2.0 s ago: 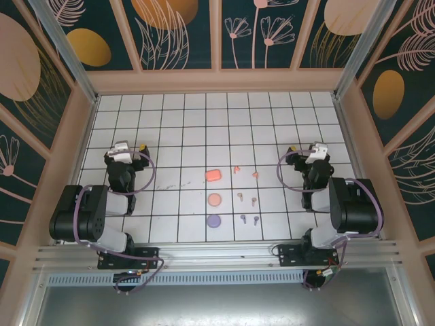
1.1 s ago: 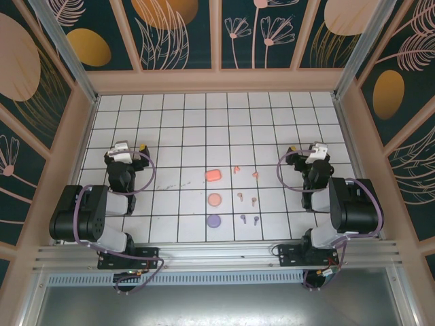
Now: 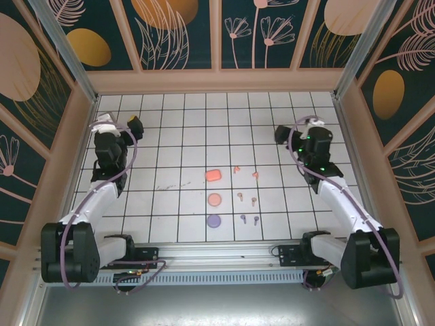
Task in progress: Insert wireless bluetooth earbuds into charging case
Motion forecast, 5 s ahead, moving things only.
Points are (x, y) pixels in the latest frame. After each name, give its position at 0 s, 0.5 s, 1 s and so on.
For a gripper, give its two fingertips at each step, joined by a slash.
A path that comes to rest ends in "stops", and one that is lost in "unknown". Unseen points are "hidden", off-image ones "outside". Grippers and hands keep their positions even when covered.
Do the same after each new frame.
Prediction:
coral earbud charging case: (213, 175) (213, 175) (213, 175) (213, 175) (213, 175) (213, 175) (213, 175) (213, 175) (213, 175) (212, 170) (220, 145)
robot's left gripper: (109, 125)/(132, 116) (127, 140)/(143, 127) (134, 145)/(150, 132) (139, 145)/(155, 132) (133, 137)/(149, 123) (132, 137)/(147, 122) (132, 137)/(147, 122) (131, 138)/(146, 122) (130, 140)/(144, 123) (132, 142)/(145, 125) (142, 141)/(154, 127)
robot's right gripper: (281, 127)/(304, 133) (225, 172)/(244, 176) (211, 184)/(228, 192) (208, 159)/(227, 160) (206, 165)/(224, 162) (203, 173)/(220, 169) (203, 175)/(218, 170) (205, 175)/(219, 171) (206, 174)/(218, 171) (204, 167)/(217, 165) (213, 141)/(225, 143)

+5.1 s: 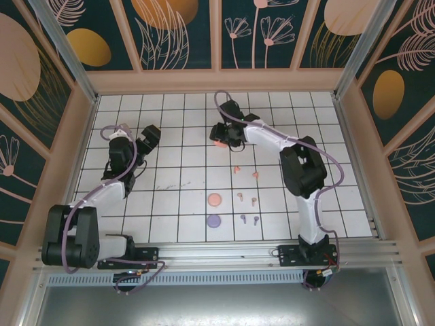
coral earbud charging case: (221, 141) (223, 126) (223, 121) (219, 121) (209, 126) (205, 126) (204, 126) (202, 126) (200, 125) (203, 125) (208, 125)
robot's left gripper: (144, 139)/(156, 127) (161, 135)/(172, 127) (177, 134)/(186, 129) (194, 130)/(197, 128) (196, 129)/(199, 127) (194, 130)/(198, 128) (196, 127)/(201, 126) (198, 126)/(202, 125) (199, 125)/(203, 124) (201, 124)/(202, 124) (206, 126)/(208, 126)
robot's right gripper: (215, 136)/(227, 139) (219, 119)/(229, 124) (218, 111)/(228, 118) (216, 112)/(225, 121) (204, 119)/(212, 127) (202, 118)/(211, 126) (200, 119)/(209, 127) (197, 118)/(206, 126) (196, 117)/(205, 125) (196, 117)/(205, 125) (213, 101)/(225, 112)

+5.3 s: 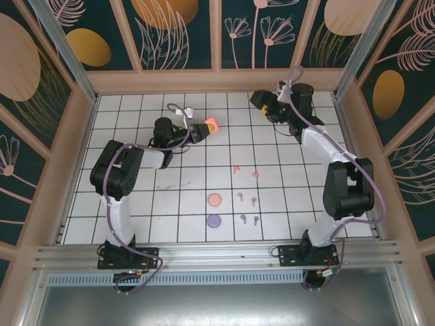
coral earbud charging case: (211, 126) (214, 125) (216, 124) (218, 123) (217, 122) (217, 120) (217, 119) (218, 118) (218, 118) (222, 114) (227, 115)
robot's left gripper: (213, 126)/(214, 126) (218, 121)/(219, 121) (220, 123)/(221, 123) (220, 123)/(221, 124) (218, 124)/(219, 124) (218, 121)/(219, 121) (218, 119)/(218, 119) (219, 119)/(220, 120) (220, 119)/(220, 120) (217, 121)/(221, 123) (210, 106)/(219, 112)
robot's right gripper: (249, 97)/(258, 104) (235, 119)/(242, 120) (224, 125)/(230, 125) (221, 124)/(227, 124) (224, 125)/(228, 126) (229, 127)/(233, 127) (226, 120)/(230, 121) (224, 121)/(227, 121) (224, 120)/(224, 120) (227, 116)/(228, 116) (234, 110)/(235, 110)

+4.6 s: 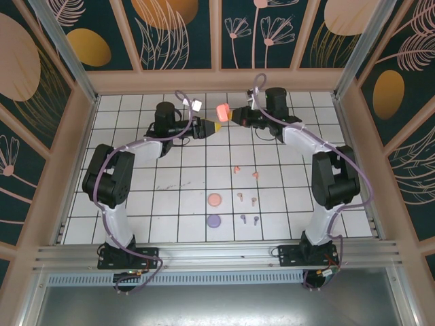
coral earbud charging case: (223, 113) (228, 116) (229, 123) (224, 120) (219, 122) (217, 122) (217, 123) (215, 124) (215, 124) (211, 123) (197, 108)
robot's left gripper: (216, 122)/(221, 124) (209, 102)/(218, 108) (212, 113)/(218, 119) (212, 121)/(217, 126) (213, 125)/(216, 129) (213, 125)/(216, 129) (213, 123)/(216, 128) (213, 124)/(214, 127) (213, 124)/(214, 126) (207, 125)/(209, 127) (195, 112)/(198, 114)
robot's right gripper: (229, 115)/(230, 115) (236, 113)/(236, 113) (236, 123)/(237, 123) (229, 119)/(229, 119) (224, 121)/(224, 120) (223, 121)/(223, 121) (222, 121)/(222, 121) (222, 122)/(222, 121) (221, 121)/(222, 120) (239, 126)/(248, 124) (230, 146)/(241, 148)

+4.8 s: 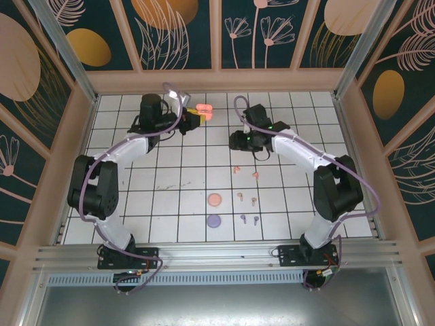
coral earbud charging case: (204, 112) (187, 103) (185, 101) (185, 101) (185, 101) (185, 101) (185, 101) (185, 101) (194, 101) (203, 101) (209, 102)
robot's left gripper: (202, 113)/(204, 115) (185, 106)/(189, 108) (185, 103)/(189, 104) (184, 103)/(188, 105) (184, 103)/(188, 105) (184, 103)/(188, 105) (184, 104)/(188, 105) (184, 103)/(188, 105) (189, 105)/(193, 107) (202, 104)/(206, 107) (208, 103)/(212, 106)
robot's right gripper: (233, 143)/(243, 143) (234, 152)/(244, 156) (233, 161)/(243, 165) (232, 163)/(240, 167) (231, 165)/(239, 168) (231, 165)/(239, 169) (233, 167)/(239, 169) (233, 152)/(238, 154) (239, 104)/(242, 105) (234, 91)/(237, 91) (226, 92)/(228, 91)

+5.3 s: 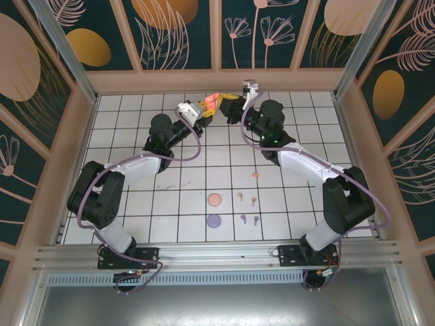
coral earbud charging case: (211, 103) (212, 102) (212, 102) (213, 102) (213, 101) (213, 98) (211, 106) (208, 113) stops
coral earbud: (217, 97) (211, 99) (211, 99) (210, 99) hidden (211, 98) (208, 106) (205, 113) stops
robot's left gripper: (210, 103)/(214, 107) (211, 103)/(215, 106) (212, 103)/(215, 106) (212, 103)/(215, 106) (212, 103)/(216, 107) (212, 100)/(215, 104) (208, 110)/(212, 113) (206, 115)/(209, 118) stops
robot's right gripper: (221, 96)/(222, 95) (214, 97)/(216, 96) (214, 96)/(216, 95) (213, 98)/(216, 97) (211, 102)/(219, 98) (228, 91)/(242, 88) (249, 87)/(260, 93) (258, 120)/(269, 128) (249, 163)/(259, 165) (250, 169)/(259, 168) (250, 173)/(258, 172)

